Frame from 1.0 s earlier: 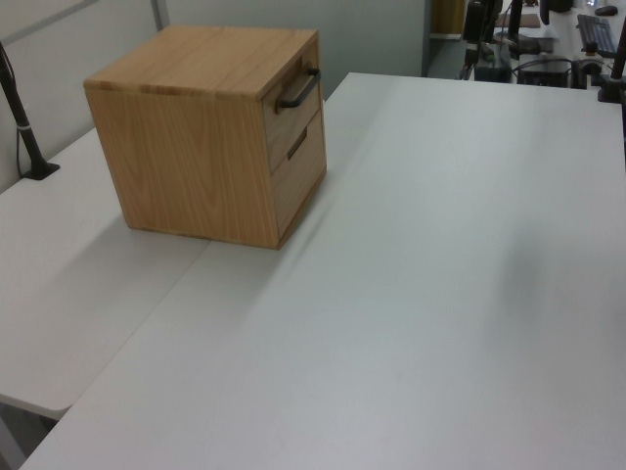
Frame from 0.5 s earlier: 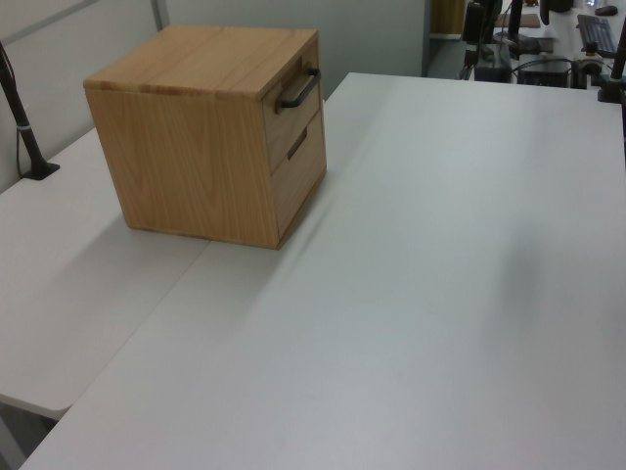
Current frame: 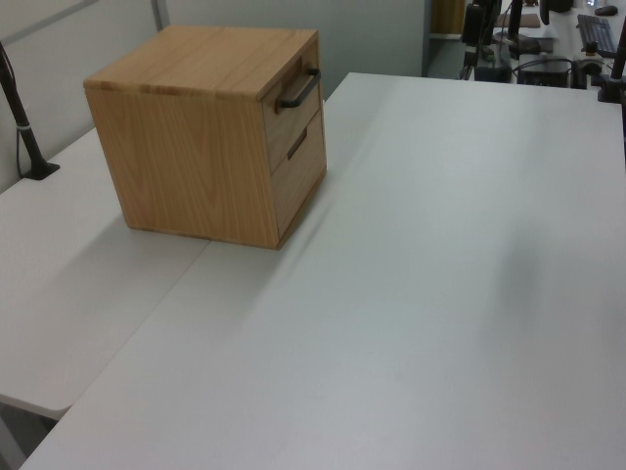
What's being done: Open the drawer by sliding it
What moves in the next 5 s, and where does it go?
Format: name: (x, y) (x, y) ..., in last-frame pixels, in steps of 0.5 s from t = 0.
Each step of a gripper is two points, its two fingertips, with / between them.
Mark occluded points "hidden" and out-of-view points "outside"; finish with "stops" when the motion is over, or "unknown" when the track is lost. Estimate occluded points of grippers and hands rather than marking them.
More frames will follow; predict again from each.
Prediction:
wooden drawer with black handle: (235, 106) (235, 106) (235, 106) (235, 106) (235, 106) (246, 107) (273, 109) (306, 111) (335, 114) (349, 115) (353, 116)
gripper: (483, 46)/(470, 66) (439, 62)/(402, 65) (371, 80)/(332, 59) (333, 87)/(309, 68) (319, 89)/(300, 74) (312, 87)/(306, 82) (341, 88)/(333, 85) (394, 91)/(387, 89) (425, 93)/(417, 93) (455, 94)/(435, 95) (492, 64)/(452, 68)

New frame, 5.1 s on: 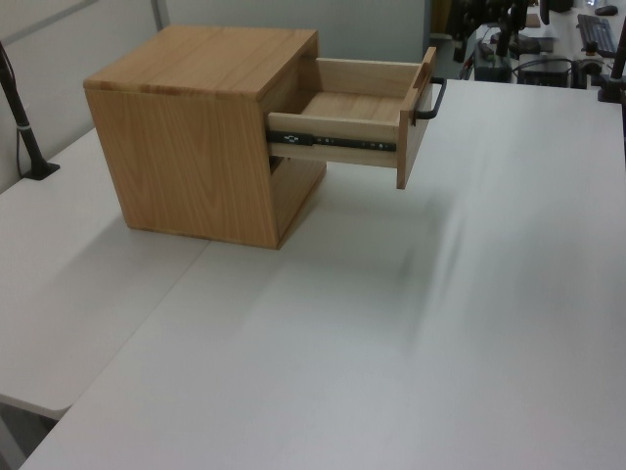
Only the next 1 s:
gripper: (498, 58)/(459, 63) (498, 37)/(477, 50) (494, 39)/(480, 56)

